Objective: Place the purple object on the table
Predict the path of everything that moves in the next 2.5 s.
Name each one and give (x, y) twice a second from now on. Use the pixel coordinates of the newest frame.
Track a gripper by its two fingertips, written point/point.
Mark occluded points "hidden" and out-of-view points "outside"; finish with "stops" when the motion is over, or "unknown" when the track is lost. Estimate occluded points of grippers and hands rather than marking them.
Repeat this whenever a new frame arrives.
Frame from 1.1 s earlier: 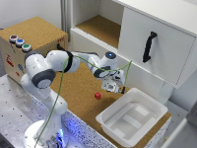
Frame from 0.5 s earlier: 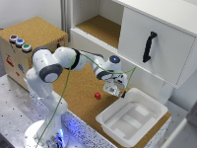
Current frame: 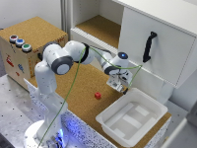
gripper: (120, 85)/(117, 83) (120, 85)/(117, 83) (117, 86)/(114, 83) (116, 85)/(113, 82) (119, 86)/(111, 80) (119, 86)/(111, 80)

